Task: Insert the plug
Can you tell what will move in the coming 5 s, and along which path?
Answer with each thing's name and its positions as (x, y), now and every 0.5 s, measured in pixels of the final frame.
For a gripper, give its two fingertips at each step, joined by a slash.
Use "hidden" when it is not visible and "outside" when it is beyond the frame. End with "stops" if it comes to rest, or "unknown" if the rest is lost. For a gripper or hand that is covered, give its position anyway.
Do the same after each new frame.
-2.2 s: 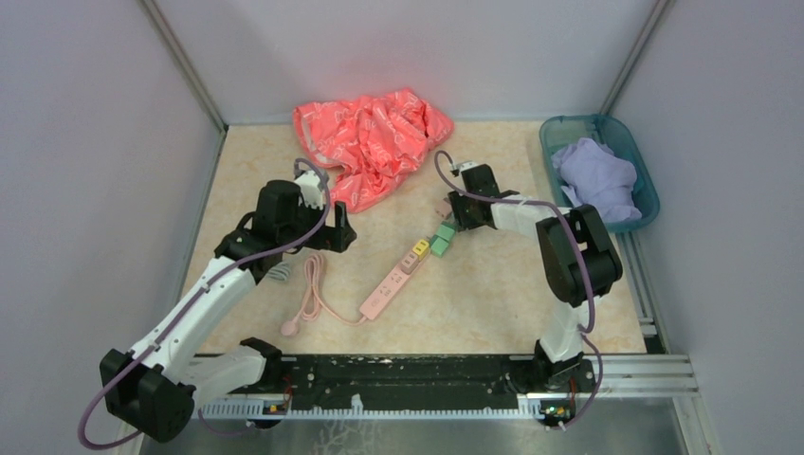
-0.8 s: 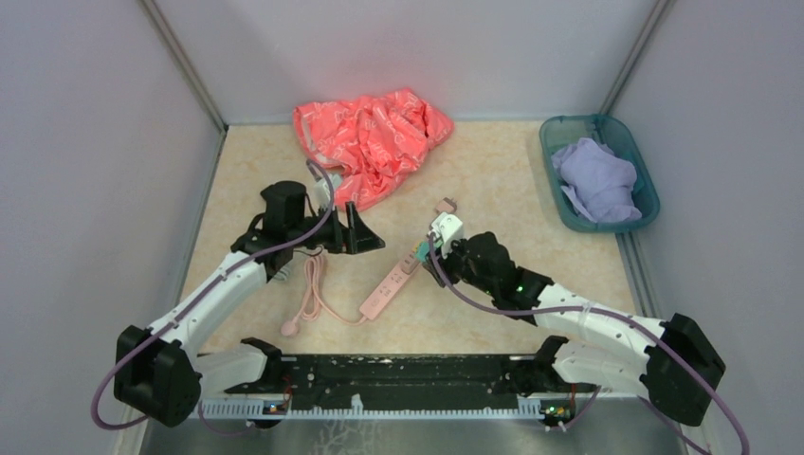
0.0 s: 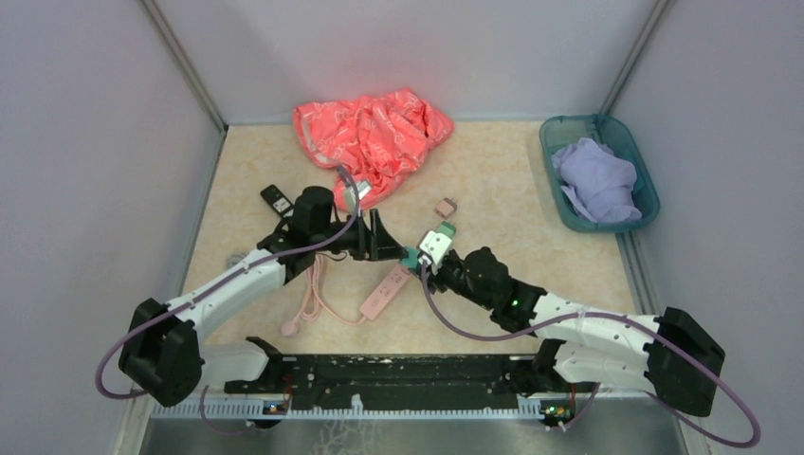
teal plug: (410, 259) (410, 260) (405, 264) (399, 269) (392, 274) stops
robot's left gripper: (395, 253)/(408, 254) (406, 256)/(412, 256) (408, 257)/(412, 258) (399, 257)/(405, 258) (387, 264)/(394, 267) (389, 269)/(396, 273) (389, 270)/(396, 274) (393, 270)/(400, 274) stops
robot's right gripper: (410, 265)/(419, 251) (408, 266)/(418, 250) (409, 267)/(419, 252) (409, 270)/(427, 251) (415, 269)/(437, 260) (412, 280)/(429, 279) (415, 273)/(424, 275) (419, 259)/(432, 263) (418, 258)/(430, 263) stops

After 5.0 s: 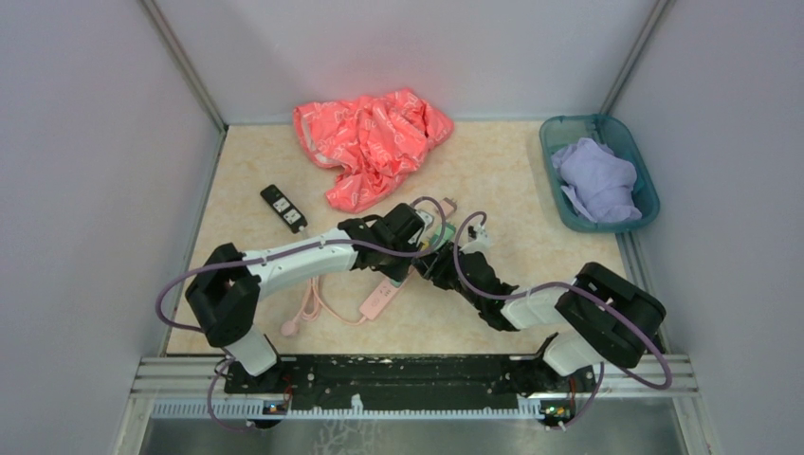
pink power strip: (393, 280) (393, 280) (393, 280) (393, 280) (394, 279) (399, 269) (403, 260) stops
teal plug: (396, 278) (396, 278) hidden hidden (402, 270) hidden hidden hidden (408, 249) stops
robot's left gripper: (398, 272)/(405, 277) (398, 273)/(405, 278) (389, 267)/(413, 280) (364, 289)/(393, 302) (371, 299)/(391, 306) (384, 287)/(402, 288) (389, 280)/(407, 280) (387, 274)/(417, 271) (362, 270)/(392, 263) (357, 266)/(383, 259) (361, 263)/(385, 256)
robot's right gripper: (414, 259)/(424, 264) (414, 259)/(424, 263) (423, 249)/(438, 253) (441, 252)/(464, 255) (450, 253)/(477, 256) (457, 247)/(486, 249) (455, 237)/(484, 237) (442, 243)/(468, 240) (435, 251)/(458, 245) (432, 250)/(449, 244) (432, 258)/(444, 252)

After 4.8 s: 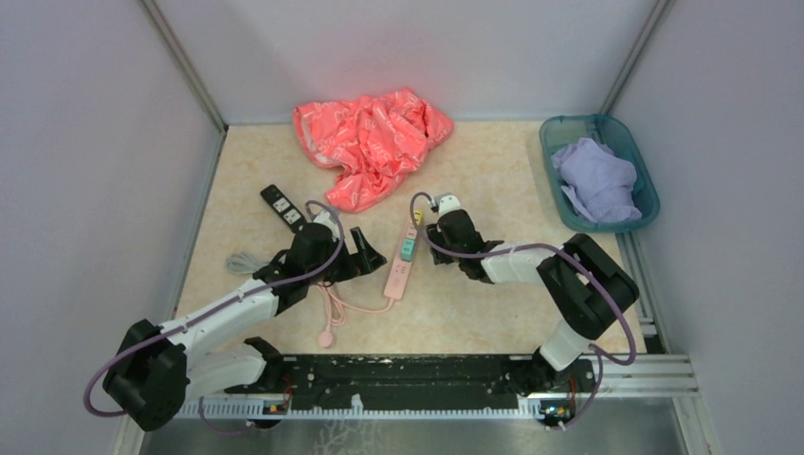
green plug: hidden (420, 256) (414, 259) (405, 262) (399, 260) (394, 258) (391, 256) (390, 254) (388, 251) (387, 254) (393, 255)
robot's left gripper: (358, 266)/(384, 259) (363, 262)/(386, 255) (379, 263)/(397, 258) (393, 262)/(403, 256) (399, 259)/(401, 258) (392, 257)/(395, 256) (382, 251)/(384, 250) (380, 249)/(381, 248) (381, 250)/(381, 248) (381, 249)/(381, 249) (372, 261)/(380, 259)
robot's right gripper: (433, 249)/(446, 244) (429, 260)/(441, 253) (416, 267)/(427, 256) (406, 271)/(415, 258) (401, 270)/(409, 257) (395, 275)/(413, 253) (394, 257)/(412, 248) (385, 259)/(395, 254) (385, 256)/(391, 252) (385, 253)/(387, 252) (390, 259)/(395, 257)

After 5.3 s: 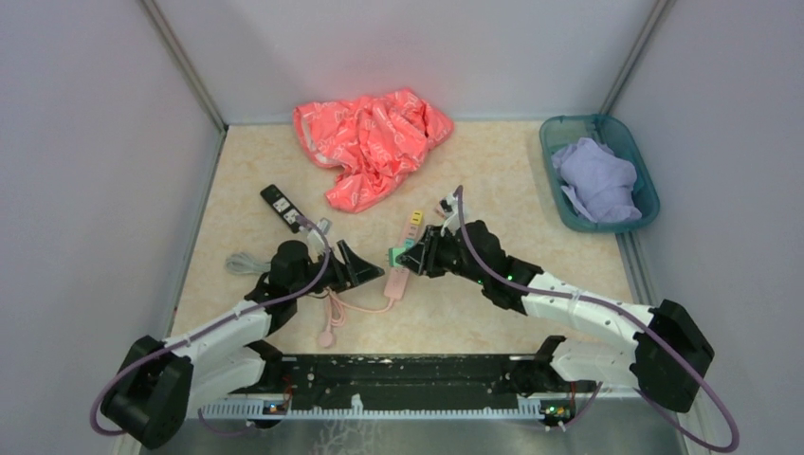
green plug: (397, 256) (405, 259) (412, 264) (417, 266) (417, 266) hidden hidden hidden hidden hidden (418, 269)
robot's left gripper: (371, 275)/(383, 271) (380, 280)/(388, 277) (392, 289)/(397, 287) (405, 294)/(409, 292) stops
robot's right gripper: (399, 258)/(405, 257) (411, 261)/(420, 260) (416, 268)/(425, 267) stops

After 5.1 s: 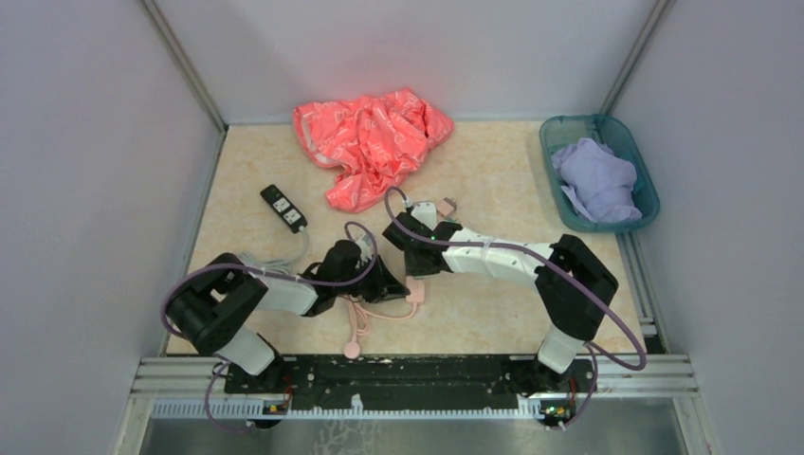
black power strip: (284, 209) (284, 209) (284, 209) (284, 209) (284, 209) (284, 209) (284, 209) (285, 209) (287, 210) (302, 223) (332, 244)
robot's left gripper: (407, 293)/(409, 291) (388, 287)/(405, 282) (350, 283)/(376, 275) (345, 299)/(362, 294) (384, 287)/(393, 284) (392, 281)/(413, 274) (334, 247)/(363, 233) (281, 228)/(309, 209) (282, 217)/(303, 202) (294, 238)/(310, 229) (335, 259)/(352, 253)
robot's right gripper: (416, 268)/(425, 267) (409, 258)/(432, 255) (416, 261)/(446, 255) (427, 259)/(458, 254) (448, 248)/(480, 247) (455, 245)/(489, 244) (451, 238)/(486, 235) stops

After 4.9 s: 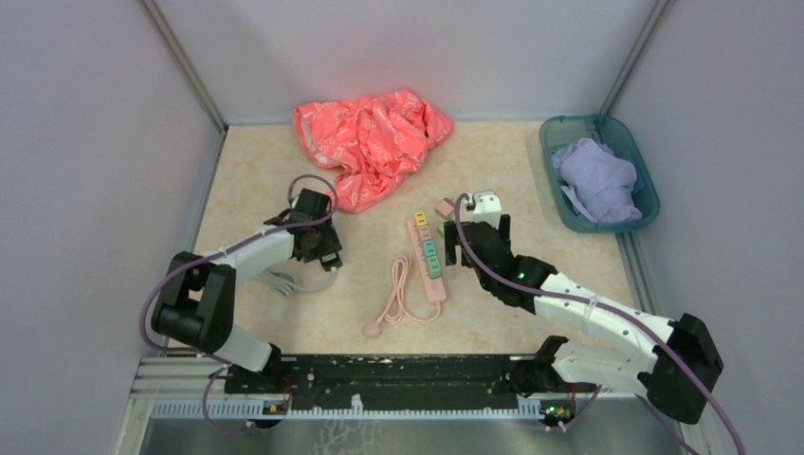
dusty pink plug: (445, 207) (445, 207) (445, 207) (445, 207) (445, 207) (448, 207) (452, 211) (455, 215) (459, 219) hidden (477, 238)
black power strip: (323, 241) (358, 251) (377, 256) (389, 259) stops
robot's left gripper: (321, 256)/(338, 249) (355, 267)/(373, 260) (374, 272)/(397, 262) (361, 268)/(390, 259) (343, 256)/(375, 249) (337, 254)/(369, 248) (338, 257)/(368, 251) (343, 255)/(372, 249) (348, 255)/(376, 248) (354, 256)/(381, 250) (356, 257)/(382, 251)
robot's right gripper: (452, 241)/(487, 236) (455, 240)/(490, 236) (458, 235)/(493, 233) (456, 230)/(488, 229) (450, 217)/(480, 212) (443, 212)/(464, 199) (439, 214)/(456, 201) (443, 213)/(453, 205) (461, 220)/(474, 215) (476, 234)/(496, 233) (478, 234)/(494, 233)

